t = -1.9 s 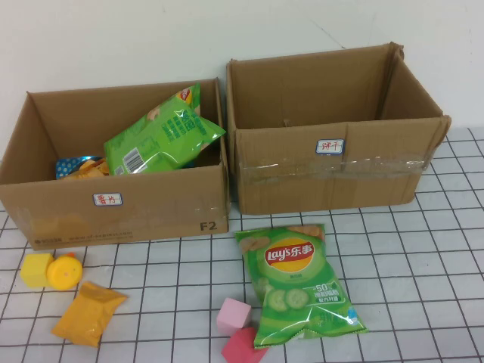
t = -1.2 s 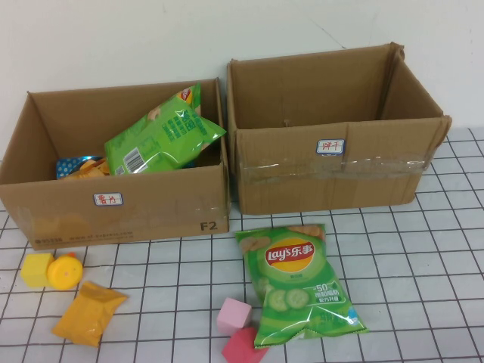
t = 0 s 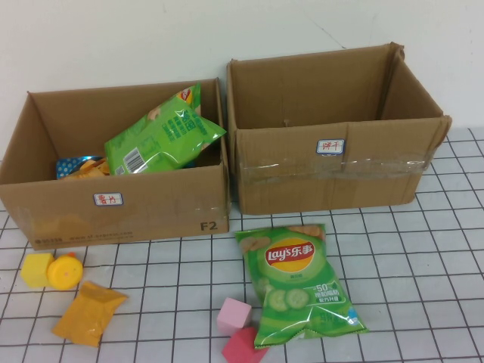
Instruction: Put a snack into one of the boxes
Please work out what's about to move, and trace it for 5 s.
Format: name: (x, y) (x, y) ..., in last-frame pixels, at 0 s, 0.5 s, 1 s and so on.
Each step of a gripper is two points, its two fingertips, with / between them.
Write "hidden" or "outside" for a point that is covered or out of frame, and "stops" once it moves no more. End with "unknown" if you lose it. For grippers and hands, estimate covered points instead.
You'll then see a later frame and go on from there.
small orange snack packet: (89, 313) (89, 313) (89, 313) (89, 313) (89, 313) (89, 313) (95, 309) (145, 249) (252, 65) hidden hidden
robot's left gripper: outside outside outside outside (46, 317)/(66, 316) (56, 299)/(105, 306) (81, 318)/(113, 321) (127, 290)/(154, 291) (247, 9)/(266, 1) (266, 32)/(287, 27) (251, 66)/(279, 69)

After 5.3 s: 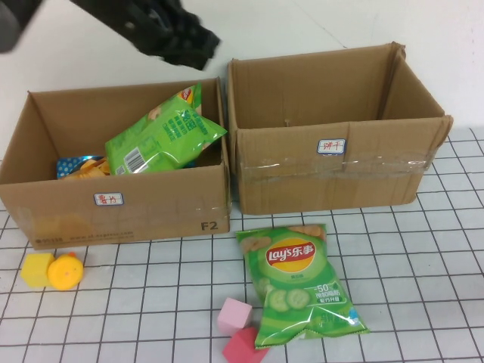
green Lay's chip bag: (297, 285) (297, 285) (297, 285) (297, 285) (297, 285) (295, 284) (296, 252) (272, 200) (156, 109) (106, 87) (101, 107)
red foam cube: (244, 347) (244, 347) (244, 347) (244, 347) (244, 347) (243, 347) (239, 349) (234, 352) stops
robot's left gripper: (192, 57)/(201, 60) (117, 54)/(118, 54) (74, 216)/(74, 216) (64, 272)/(64, 272) (65, 272)/(66, 272) (67, 279)/(67, 279) (61, 269)/(61, 269) outside outside outside outside
robot's right gripper: outside outside (412, 275)/(433, 258) (367, 303)/(382, 295) (332, 318)/(341, 310) (328, 307)/(330, 305) (328, 300)/(328, 300) (315, 235)/(315, 235) (182, 121)/(182, 120) (124, 109)/(124, 109) (120, 128)/(129, 122)

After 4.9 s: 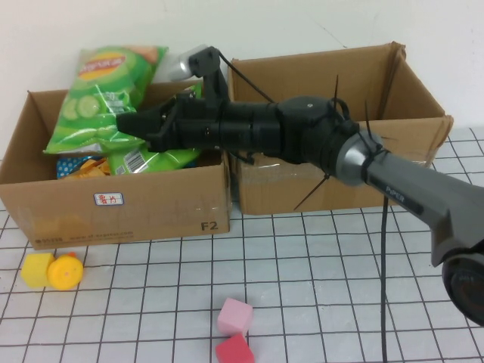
green Lay's chip bag: (104, 101) (89, 132) (66, 140) stops
robot's left gripper: outside outside outside outside outside (2, 316)/(2, 316) (8, 312)/(8, 312) (14, 314)/(14, 314) (3, 329)/(3, 329) outside outside
robot's right gripper: (121, 122)/(123, 121) (114, 149)/(126, 137) (166, 152)/(167, 151) (310, 59)/(310, 58) outside outside outside stops

